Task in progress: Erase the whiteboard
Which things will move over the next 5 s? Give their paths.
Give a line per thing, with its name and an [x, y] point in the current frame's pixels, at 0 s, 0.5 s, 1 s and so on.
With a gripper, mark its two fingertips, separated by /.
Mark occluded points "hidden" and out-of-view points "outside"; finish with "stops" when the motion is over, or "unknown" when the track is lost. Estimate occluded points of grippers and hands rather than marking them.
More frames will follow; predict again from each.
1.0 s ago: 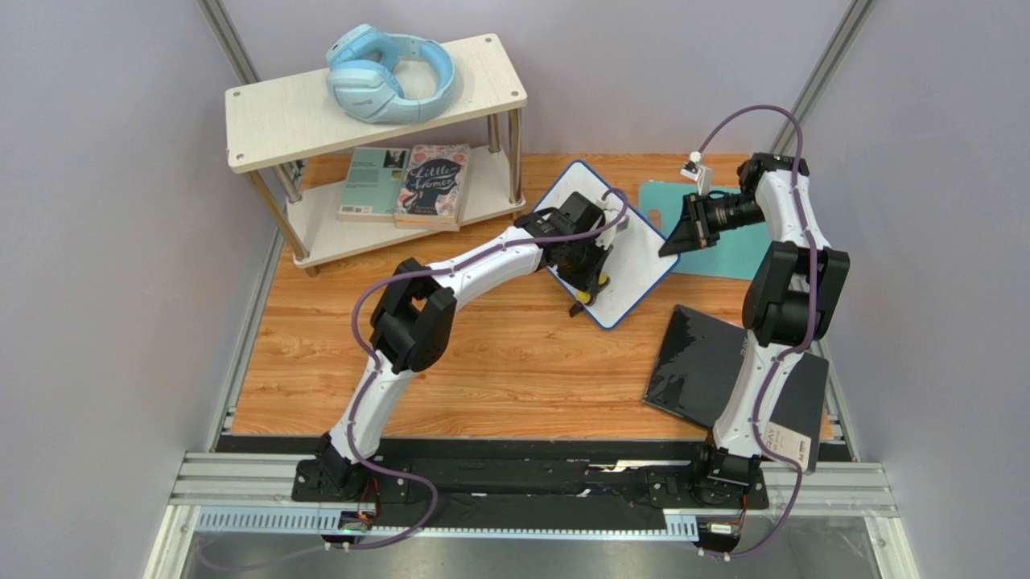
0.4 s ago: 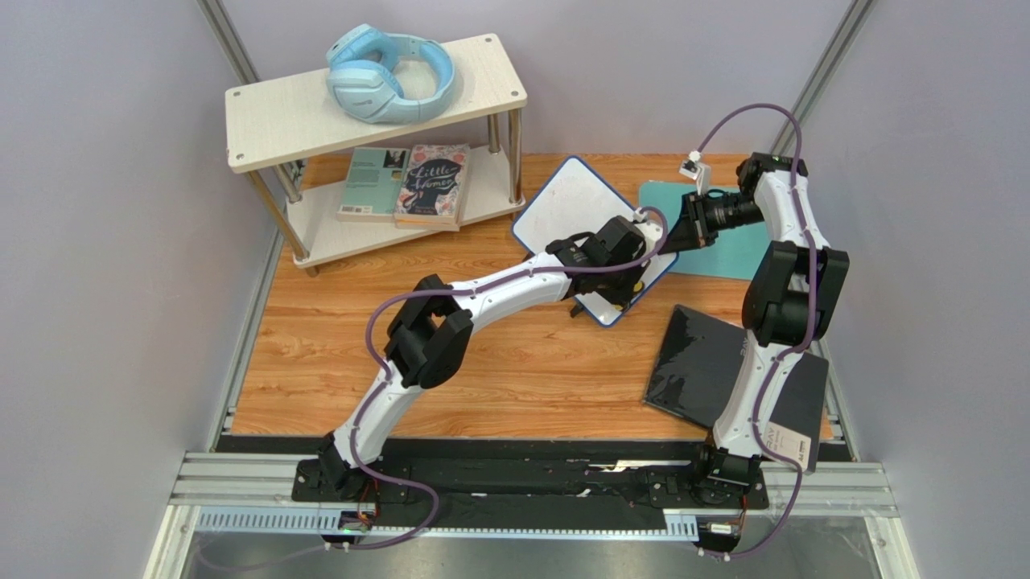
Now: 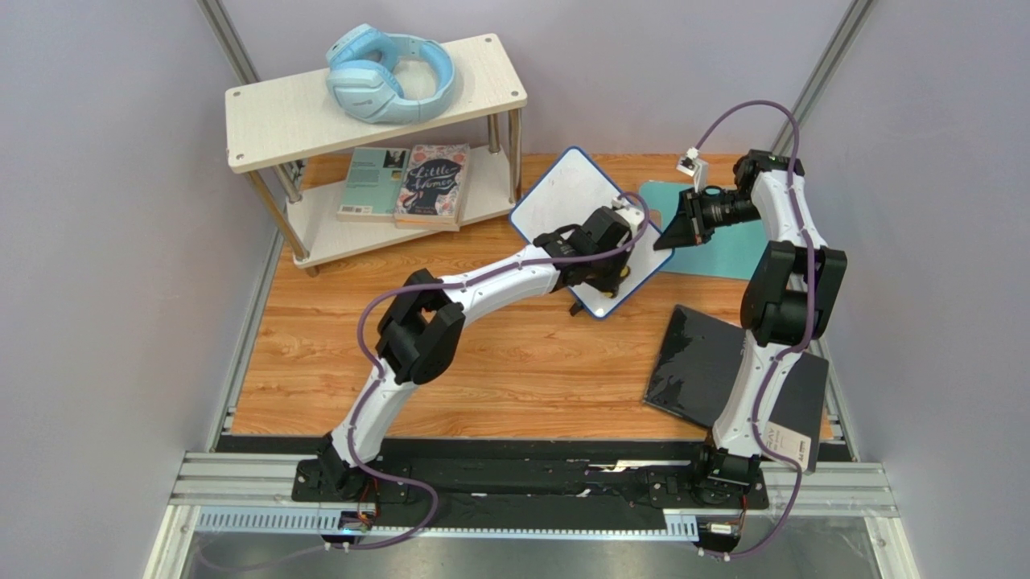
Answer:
yellow and black eraser: [620, 275] hidden hidden hidden hidden [492, 312] [499, 319] [495, 318] [503, 301] [516, 290] hidden
left gripper: [610, 286]/[624, 273] [554, 270]/[568, 264] [523, 271]/[539, 266] [501, 289]/[517, 286] [493, 304]/[509, 301] [489, 313]/[506, 310] [493, 319]/[511, 318] [498, 320]/[525, 323] [504, 318]/[531, 321] [513, 330]/[537, 324] [528, 328]/[549, 319]
right gripper: [653, 246]/[658, 251] [656, 249]/[660, 254] [658, 252]/[661, 257] [652, 248]/[656, 252] [650, 245]/[655, 250] [647, 242]/[655, 247] [645, 224]/[661, 228] [657, 212]/[681, 216] [617, 231]/[649, 229] [560, 260]/[590, 251] [544, 271]/[566, 270]

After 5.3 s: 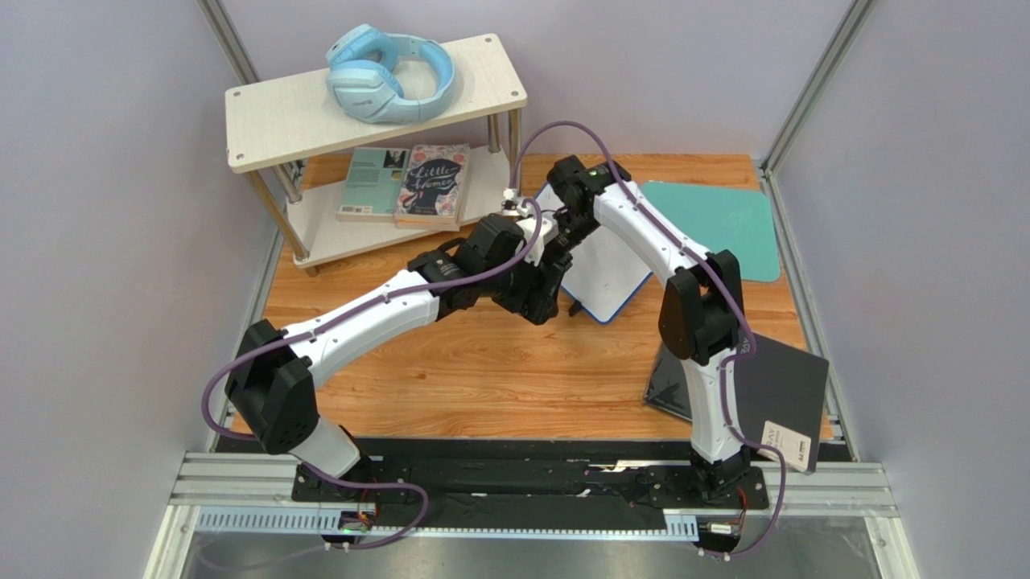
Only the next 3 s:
left gripper: [536, 323]/[555, 314] [522, 326]/[540, 316] [519, 331]/[538, 321] [525, 331]/[545, 322] [515, 341]/[534, 332] [494, 347]/[511, 337] [489, 344]/[504, 335]
right gripper: [536, 277]/[555, 281] [529, 289]/[546, 294] [525, 291]/[542, 296] [525, 291]/[543, 296] [524, 301]/[539, 305] [523, 316]/[539, 312] [528, 318]/[552, 304]

